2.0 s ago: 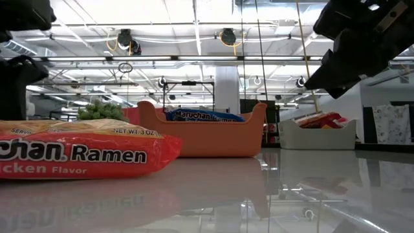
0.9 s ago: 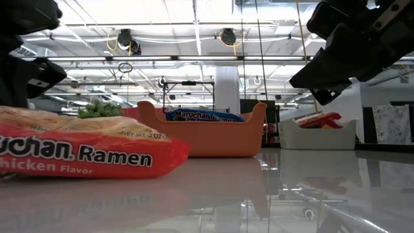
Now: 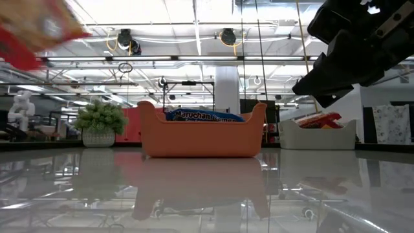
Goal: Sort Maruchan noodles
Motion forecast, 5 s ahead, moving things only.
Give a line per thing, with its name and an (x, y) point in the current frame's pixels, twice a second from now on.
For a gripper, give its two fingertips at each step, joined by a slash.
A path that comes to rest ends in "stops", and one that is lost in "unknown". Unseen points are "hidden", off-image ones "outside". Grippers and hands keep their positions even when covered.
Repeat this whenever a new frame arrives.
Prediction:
robot's left gripper: outside outside outside outside outside outside outside outside outside (171, 6)/outside (157, 43)/(157, 43)
robot's right gripper: (294, 90)/(294, 90) (295, 93)/(295, 93) (294, 92)/(294, 92) (295, 92)/(295, 92) (294, 90)/(294, 90) (293, 89)/(293, 89) (293, 88)/(293, 88) (290, 80)/(290, 80) (285, 20)/(285, 20) (292, 17)/(292, 17) (294, 57)/(294, 57)

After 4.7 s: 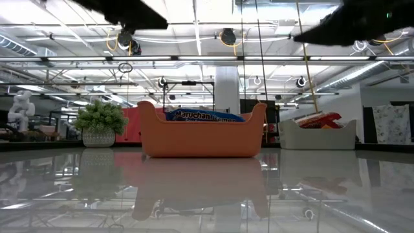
robot's left gripper: (168, 24)/(166, 20) (147, 61)/(146, 61) (128, 78)/(128, 78) (116, 87)/(116, 87) (116, 87)/(116, 87) (116, 86)/(116, 86) (116, 85)/(116, 85) (116, 85)/(116, 85) (116, 87)/(115, 87) (114, 76)/(114, 76) (110, 61)/(110, 60)
robot's right gripper: (295, 37)/(295, 37) (295, 67)/(295, 67) (299, 84)/(299, 84) (301, 92)/(301, 92) (304, 103)/(304, 103) (305, 89)/(305, 89) (316, 70)/(316, 70) (323, 63)/(323, 63) (330, 63)/(330, 63) (328, 53)/(328, 53) (328, 50)/(328, 50)

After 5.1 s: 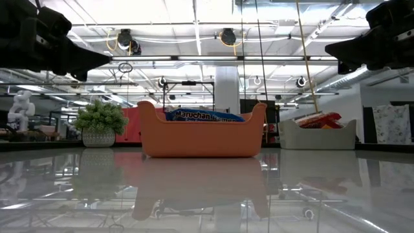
robot's left gripper: (109, 60)/(109, 60) (101, 59)/(101, 59) (95, 55)/(95, 55) stops

